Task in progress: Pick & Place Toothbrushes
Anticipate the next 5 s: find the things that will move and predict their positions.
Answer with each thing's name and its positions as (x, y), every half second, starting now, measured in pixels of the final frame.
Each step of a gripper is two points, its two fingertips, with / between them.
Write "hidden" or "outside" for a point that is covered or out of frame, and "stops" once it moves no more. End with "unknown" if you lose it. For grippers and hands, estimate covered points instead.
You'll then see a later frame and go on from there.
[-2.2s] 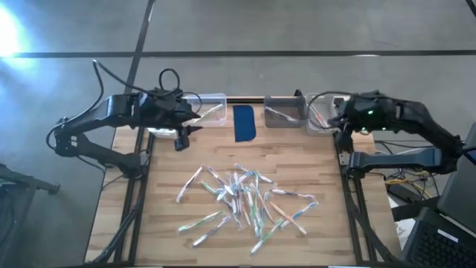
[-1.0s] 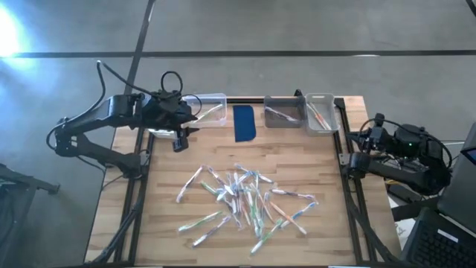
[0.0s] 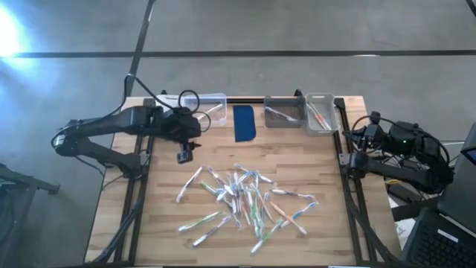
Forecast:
robot's left gripper: (200, 136)/(201, 145) (195, 139)/(195, 148) (196, 137)/(196, 146) (204, 122)/(203, 131) (209, 130)/(206, 139) (210, 141)/(206, 149) stops
robot's right gripper: (341, 133)/(341, 133) (329, 129)/(329, 128) (312, 119)/(312, 119) (288, 134)/(288, 134) (279, 165)/(280, 165) (284, 191)/(284, 191) (286, 196)/(288, 196) (282, 194)/(289, 191) (281, 186)/(283, 176) (286, 189)/(288, 181) (290, 194)/(292, 185)

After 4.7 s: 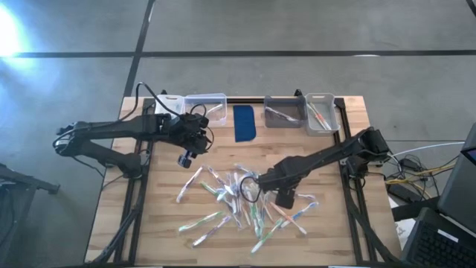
purple wrapped toothbrush: (293, 194) (293, 194) (293, 194) (290, 193) (283, 184) (268, 151) (260, 139) (254, 143) (247, 147) stops
robot's left gripper: (211, 142)/(208, 151) (211, 142)/(208, 151) (212, 142)/(208, 151) (212, 142)/(208, 151) (212, 143)/(209, 152) (226, 151)/(222, 161) (234, 146)/(229, 156) (239, 151)/(234, 160) (246, 147)/(239, 160) (252, 149)/(246, 160) (249, 154)/(249, 155)
robot's right gripper: (287, 190)/(289, 183) (292, 195)/(294, 187) (290, 198)/(292, 192) (291, 195)/(292, 195) (283, 192)/(283, 191) (268, 148)/(268, 147) (257, 141)/(257, 141) (248, 145)/(248, 145) stops

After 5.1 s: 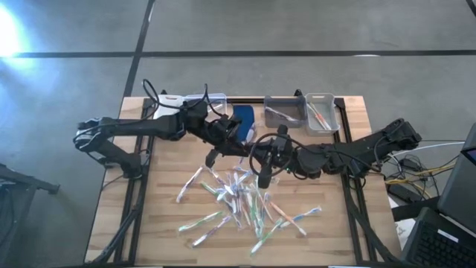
purple wrapped toothbrush: (247, 146) (241, 153) (226, 154) (213, 154) (208, 153) (211, 150) (222, 148) (234, 146) (234, 146) (235, 146) (251, 149)
robot's left gripper: (249, 154)/(249, 155) (243, 159)/(243, 159) (211, 157)/(210, 158) (194, 152)/(194, 153) (193, 151)/(192, 152) (204, 144)/(203, 145) (217, 142)/(217, 144) (218, 144)/(218, 146) (218, 144)/(218, 145) (221, 142)/(219, 146) (219, 129)/(214, 143)
robot's right gripper: (245, 145)/(246, 144) (258, 132)/(263, 123) (263, 131)/(270, 120) (248, 151)/(253, 140) (232, 158)/(237, 147) (230, 158)/(235, 146) (235, 154)/(240, 143) (237, 149)/(240, 140) (238, 149)/(239, 145) (238, 150)/(238, 149) (259, 154)/(259, 154)

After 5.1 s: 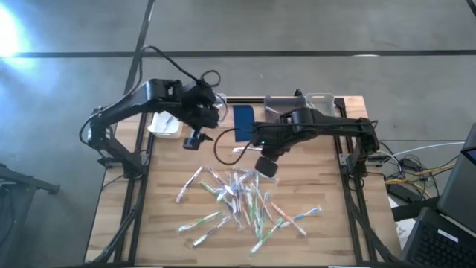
purple wrapped toothbrush: (254, 150) (278, 130) (290, 120) (290, 115) (287, 109) (284, 112) stops
robot's left gripper: (216, 125)/(212, 139) (207, 108)/(207, 122) (209, 84)/(213, 97) (208, 74)/(213, 88) (202, 68)/(208, 82) (201, 66)/(207, 81) (201, 66)/(207, 81) (201, 66)/(207, 81) (201, 64)/(208, 79) (201, 61)/(208, 76) (192, 57)/(200, 72)
robot's right gripper: (265, 154)/(266, 154) (287, 137)/(288, 137) (300, 128)/(300, 128) (297, 121)/(297, 121) (292, 116)/(292, 116) (289, 118)/(289, 118) (289, 118)/(291, 117) (290, 114)/(294, 110) (289, 105)/(290, 103) (287, 108)/(287, 108) (287, 111)/(287, 111)

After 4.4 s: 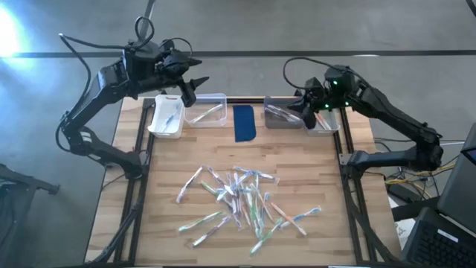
robot's left gripper: (201, 61)/(208, 76) (195, 58)/(202, 73) (187, 61)/(194, 74) (175, 99)/(180, 111) (178, 138)/(177, 150) (188, 162)/(189, 174) (200, 181)/(199, 193) (205, 194)/(201, 204) (206, 207)/(204, 217) (201, 215)/(203, 225) (212, 207)/(205, 216)

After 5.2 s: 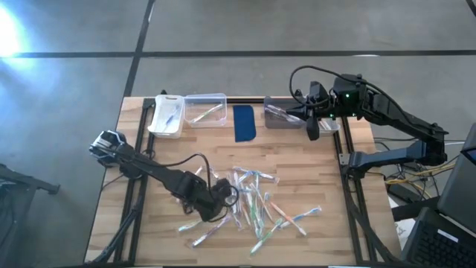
green wrapped toothbrush: (200, 222) (200, 222) (200, 222) (200, 222) (200, 222) (200, 222) (201, 222) (201, 222) (199, 220) (226, 213) (220, 147)
robot's left gripper: (221, 199)/(212, 203) (212, 202)/(202, 200) (206, 211)/(198, 206) (204, 222)/(197, 216) (209, 226)/(203, 220) (208, 225)/(203, 220) (208, 224)/(203, 219) (205, 220)/(204, 219) (204, 218)/(203, 218) (231, 203)/(231, 204) (225, 73)/(226, 74)

